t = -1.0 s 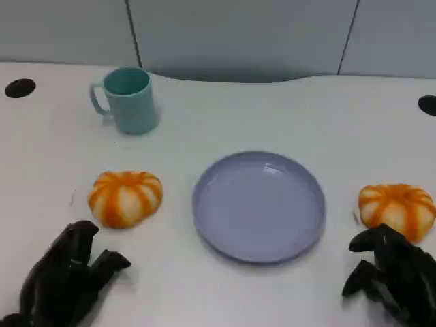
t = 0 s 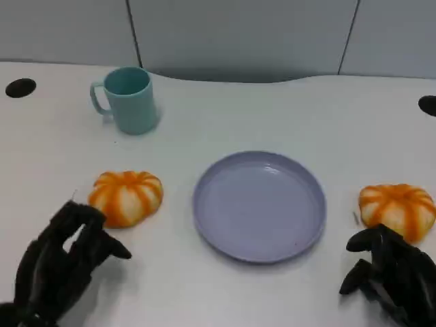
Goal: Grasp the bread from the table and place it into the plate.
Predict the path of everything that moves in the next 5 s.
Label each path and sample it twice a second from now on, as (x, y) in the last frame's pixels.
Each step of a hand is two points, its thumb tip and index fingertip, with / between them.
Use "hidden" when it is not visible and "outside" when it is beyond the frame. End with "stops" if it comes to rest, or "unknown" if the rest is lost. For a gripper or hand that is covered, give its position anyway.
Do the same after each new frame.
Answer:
orange striped bread roll: (125, 199) (125, 199) (125, 199) (125, 199) (125, 200) (129, 202) (146, 183) (190, 177) (235, 171) (265, 183) (261, 221)
left black robot hand: (131, 256)/(105, 218) (137, 223)/(159, 167) (137, 209)/(159, 144) (136, 226)/(159, 175) (140, 225)/(156, 185) (162, 217)/(159, 194) (178, 177)/(164, 161) (219, 184)/(210, 167) (260, 192)/(256, 172) (282, 208)/(298, 178) (268, 183)/(296, 123)
right black robot hand: (341, 293)/(347, 248) (334, 292)/(338, 247) (327, 293)/(332, 249) (326, 296)/(331, 251) (332, 298)/(337, 252) (334, 296)/(341, 250) (332, 294)/(339, 248) (331, 292)/(337, 247) (330, 290)/(336, 245) stops

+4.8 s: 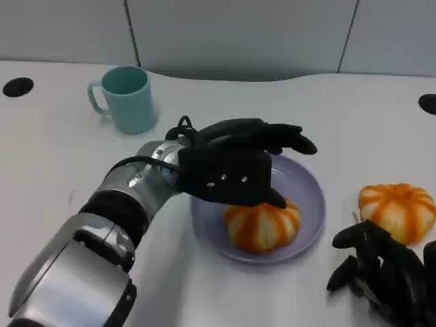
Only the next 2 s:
left black robot hand: (285, 206)/(316, 151) (243, 150)/(265, 80) (208, 190)/(213, 131) (173, 230)/(161, 182) (138, 270)/(108, 234)
right black robot hand: (328, 288)/(332, 245) (330, 289)/(334, 244) (333, 292)/(338, 246) (336, 294)/(341, 249) (339, 297)/(344, 251)

